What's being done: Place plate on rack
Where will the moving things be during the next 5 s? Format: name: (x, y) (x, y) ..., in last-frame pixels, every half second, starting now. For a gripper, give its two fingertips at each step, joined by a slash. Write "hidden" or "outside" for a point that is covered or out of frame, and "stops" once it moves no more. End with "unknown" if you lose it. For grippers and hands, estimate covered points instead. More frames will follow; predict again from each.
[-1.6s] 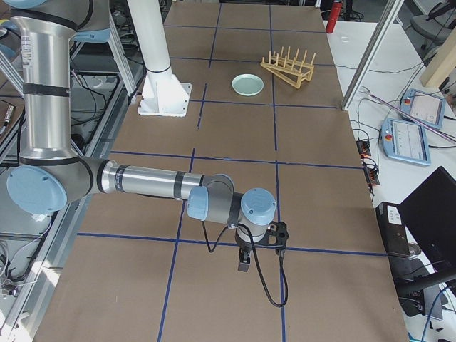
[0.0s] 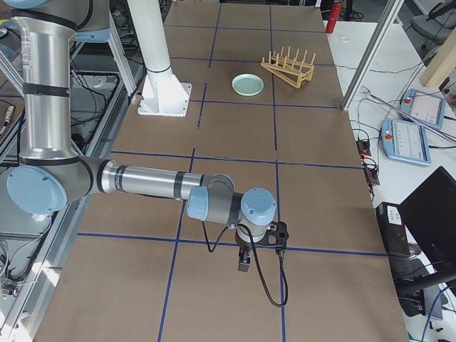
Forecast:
robot's left gripper: outside/(268, 4) (266, 16)/(266, 21) (259, 41)/(259, 48) (257, 56)/(256, 65) (250, 70)/(250, 79) (247, 85)/(248, 94) (246, 89)/(246, 99) (245, 91)/(245, 100) (245, 95)/(245, 99) stops

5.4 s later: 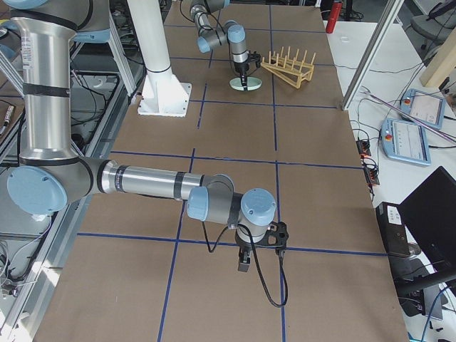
pale green plate: (246, 83) (256, 64) (266, 44) (273, 31) (280, 27) (296, 27) (304, 30) (312, 33) (311, 37) (307, 40) (303, 44)
robot's left gripper: (245, 91)/(245, 92) (257, 64)/(257, 64) (270, 39)/(270, 39) (276, 25)/(276, 25) (283, 19)/(283, 19) (298, 16)/(298, 16) (312, 19)/(312, 18) (316, 22)/(316, 22) (314, 26)/(314, 25) (308, 30)/(308, 29) (305, 34)/(305, 33)

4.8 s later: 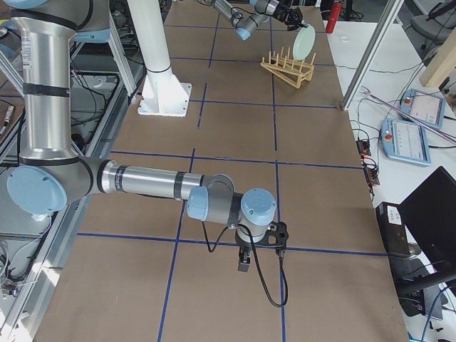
pale green plate: (304, 43) (303, 47) (302, 51) (303, 53) (303, 54) stops
robot's left gripper: (306, 31)/(306, 31) (304, 38)/(304, 37) (305, 40)/(305, 40) (303, 44)/(306, 38) (299, 46)/(306, 33) (301, 42)/(306, 32) (298, 30)/(300, 28) (293, 20)/(291, 26) (293, 7)/(289, 17) outside/(284, 5) outside/(270, 5)

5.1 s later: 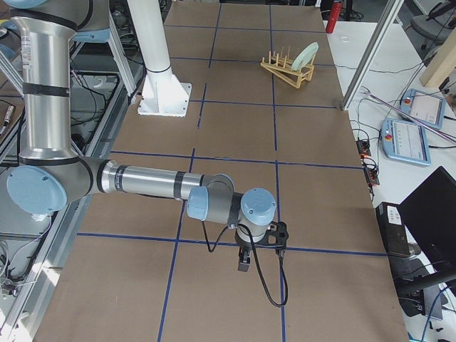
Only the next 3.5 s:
robot's left gripper: outside/(267, 6) outside/(253, 3) outside/(250, 3) outside stops

